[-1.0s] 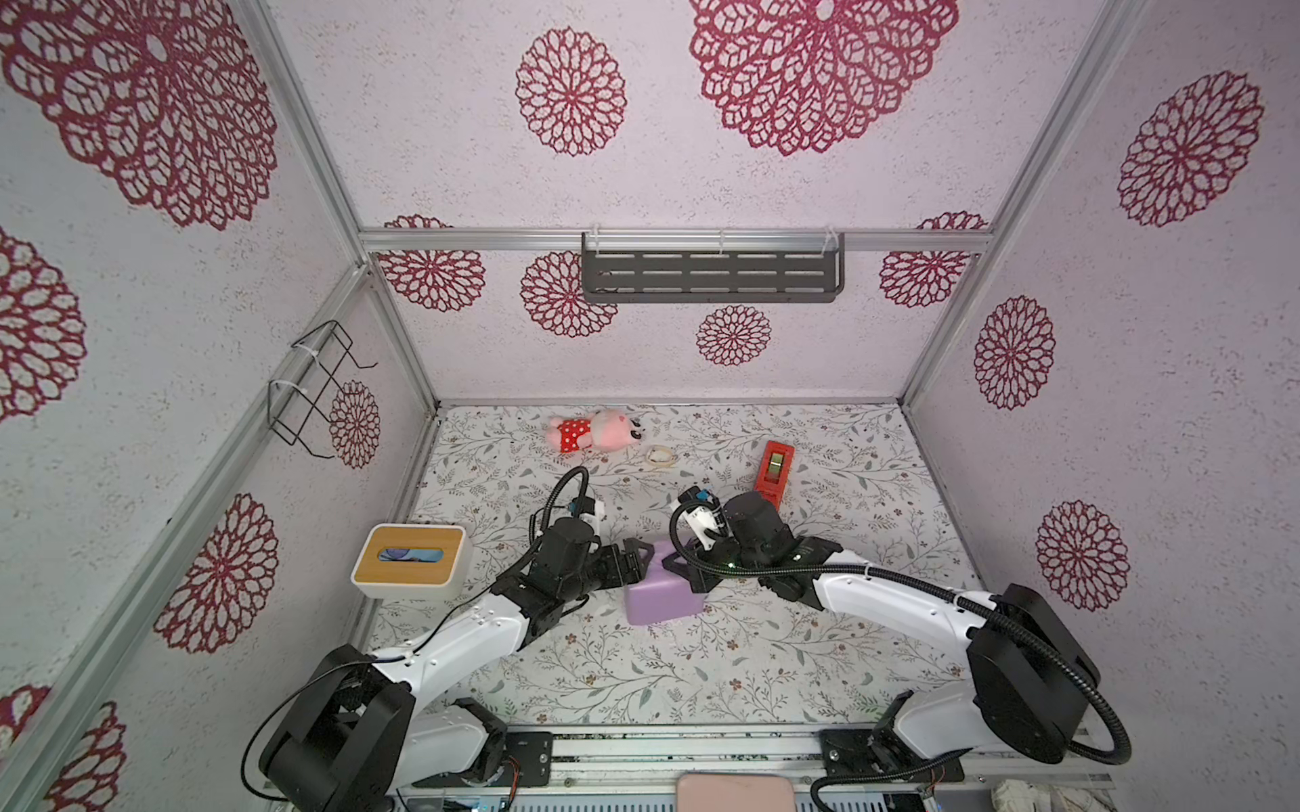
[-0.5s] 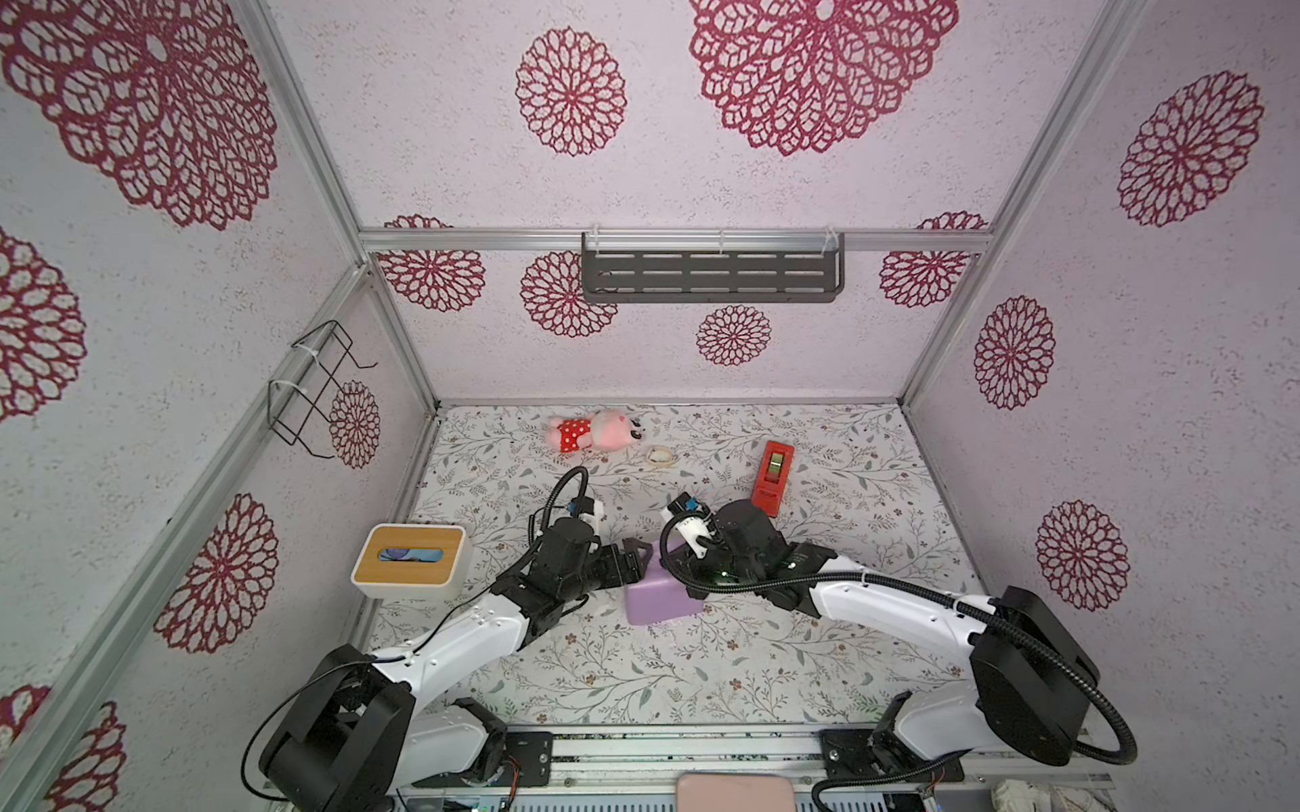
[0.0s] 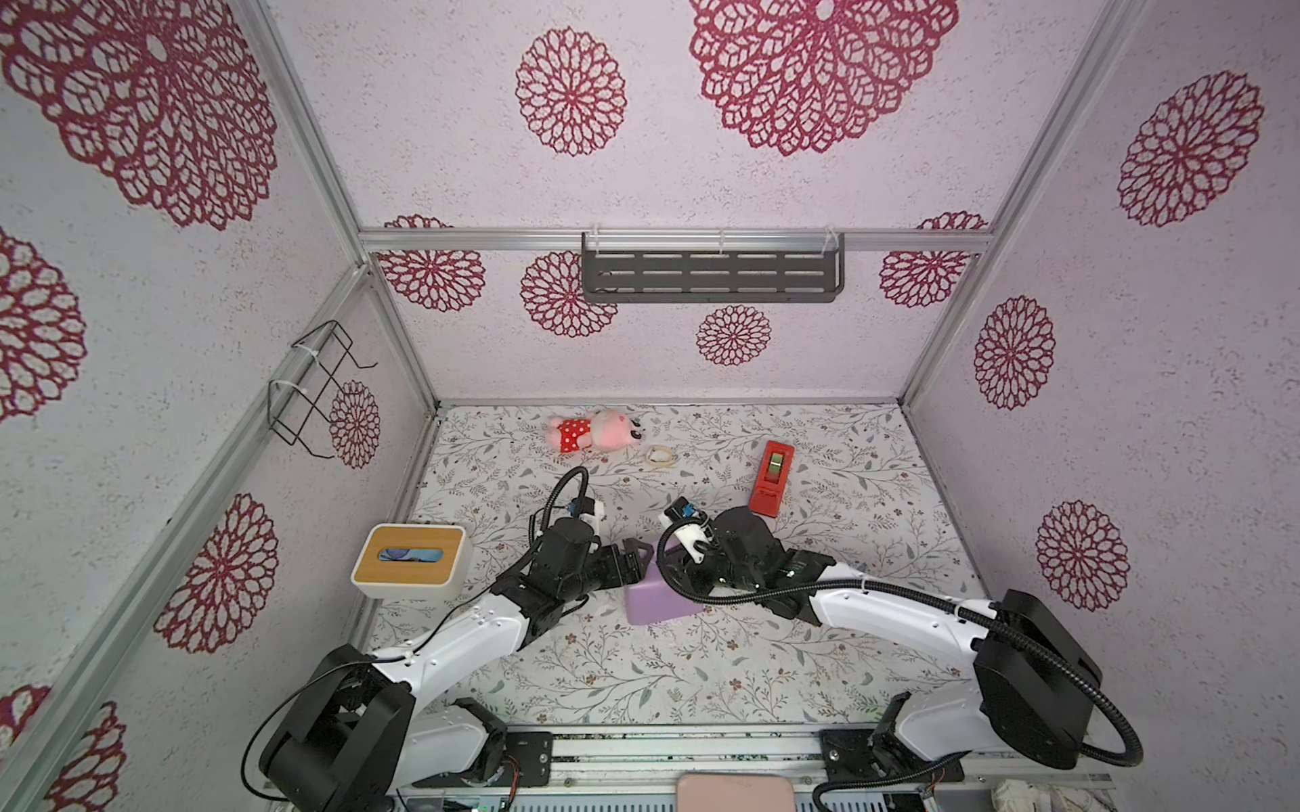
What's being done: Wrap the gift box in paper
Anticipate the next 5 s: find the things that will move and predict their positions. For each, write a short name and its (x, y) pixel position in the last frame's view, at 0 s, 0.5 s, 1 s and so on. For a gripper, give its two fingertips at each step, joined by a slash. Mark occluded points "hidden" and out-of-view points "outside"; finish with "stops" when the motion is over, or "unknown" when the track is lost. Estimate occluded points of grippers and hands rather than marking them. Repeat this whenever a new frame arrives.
robot's left gripper: (613, 560)/(652, 552) (613, 560)/(653, 553) (614, 560)/(653, 553) (613, 560)/(653, 553) (613, 560)/(653, 553) (613, 560)/(653, 553) (613, 560)/(653, 553) (614, 560)/(653, 553) (613, 558)/(654, 551) (593, 558)/(634, 558) (601, 590)/(647, 599)
robot's right gripper: (660, 564)/(669, 555) (660, 564)/(679, 545) (669, 557)/(694, 538) (672, 580)/(681, 572) (661, 573)/(668, 568) (660, 562)/(666, 559) (659, 548)/(665, 545) (668, 524)/(675, 522) (667, 573)/(676, 567) (700, 585)/(730, 564) (680, 586)/(710, 567)

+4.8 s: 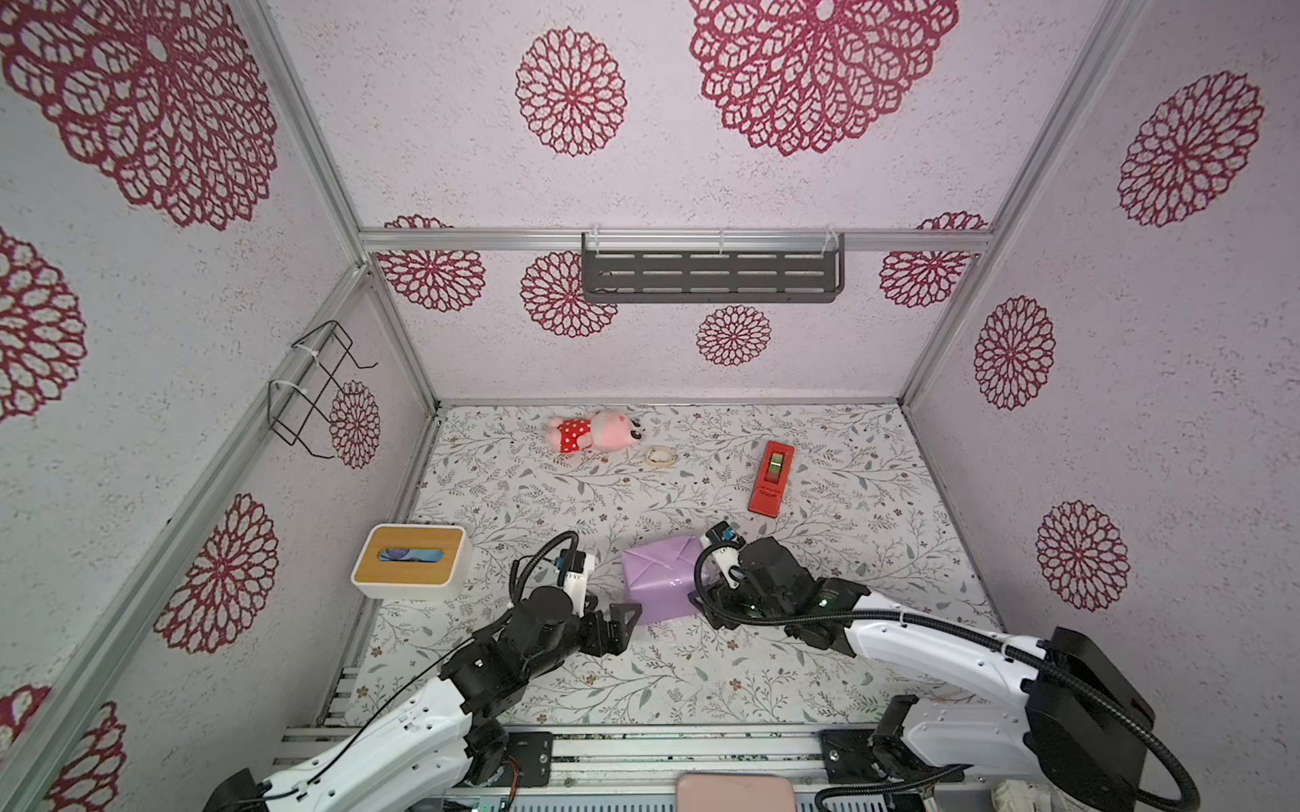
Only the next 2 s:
purple paper-wrapped gift box: (662, 577) (658, 554) (651, 529) stops
robot's left gripper: (598, 601)/(641, 609) (588, 549)/(633, 549) (527, 515)/(582, 509) (447, 534)/(502, 519) (446, 513)/(497, 500)
robot's right gripper: (690, 598)/(720, 577) (672, 548)/(704, 535) (744, 502)/(794, 495) (848, 527)/(904, 540) (849, 516)/(901, 527)

